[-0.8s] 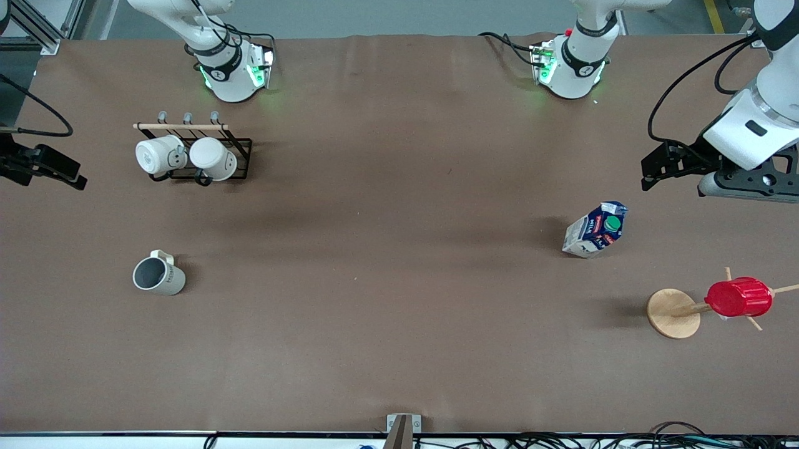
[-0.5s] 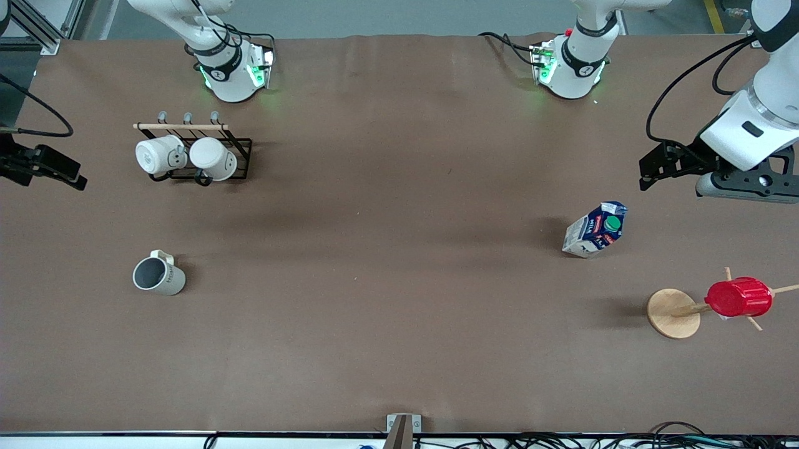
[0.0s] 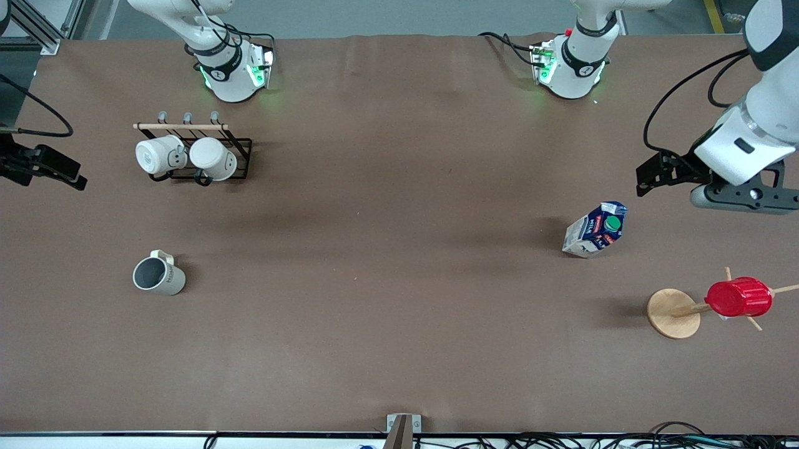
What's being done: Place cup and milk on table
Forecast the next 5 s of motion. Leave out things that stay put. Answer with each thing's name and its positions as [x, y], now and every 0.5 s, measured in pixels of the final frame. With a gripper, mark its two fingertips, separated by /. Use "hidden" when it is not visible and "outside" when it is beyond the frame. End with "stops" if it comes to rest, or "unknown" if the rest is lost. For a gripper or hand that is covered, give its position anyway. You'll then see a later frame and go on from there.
grey mug: [159, 273] [159, 273] [159, 273] [159, 273] [159, 273] [160, 274] [165, 276] [227, 274] [322, 261] [348, 248] [375, 236]
blue and white milk carton: [594, 229] [594, 229] [594, 229] [594, 229] [594, 229] [594, 229] [594, 229] [594, 230] [591, 233] [559, 236] [528, 239]
robot's left gripper: [640, 193]/[690, 198] [625, 229]/[670, 233] [603, 237]/[643, 240] [595, 229]/[633, 232] [591, 224]/[625, 227] [591, 222]/[620, 225] [592, 222]/[620, 225] [593, 224]/[620, 226] [602, 232]/[619, 233] [605, 242]/[621, 243] [579, 245]/[596, 247]
robot's right gripper: [32, 181]/[83, 185] [28, 182]/[79, 185] [65, 221]/[110, 220] [99, 254]/[137, 252] [120, 267]/[155, 266] [142, 269]/[158, 269] [144, 277]/[146, 277] [209, 273]/[211, 273] [313, 253]/[315, 254] [366, 224]/[367, 225] [387, 214]/[388, 215]

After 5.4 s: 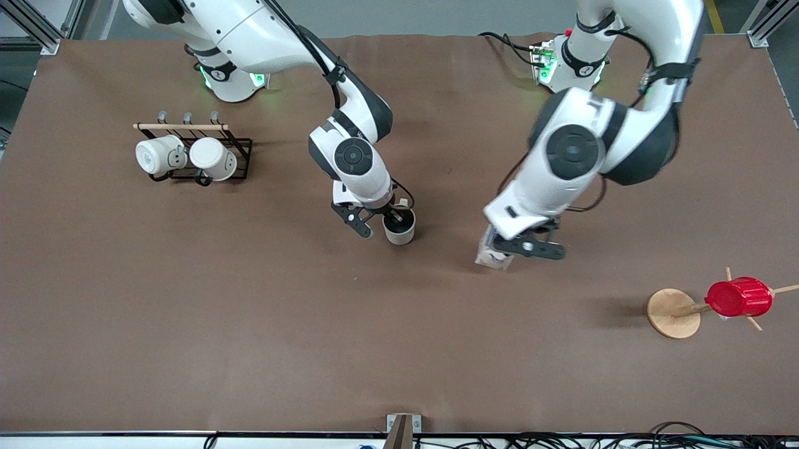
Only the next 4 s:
blue and white milk carton: [501, 242] hidden hidden hidden [434, 221] stops
robot's left gripper: [501, 227]/[517, 230] [444, 216]/[459, 218] [429, 211]/[444, 213] [432, 215]/[447, 217] [425, 216]/[461, 220] [484, 236]/[527, 239] [562, 230]/[607, 235] [586, 223]/[631, 226] [632, 209]/[680, 214]
robot's right gripper: [385, 211]/[393, 218] [329, 208]/[358, 228] [195, 212]/[233, 224] [69, 208]/[114, 209] [19, 194]/[69, 193] stops

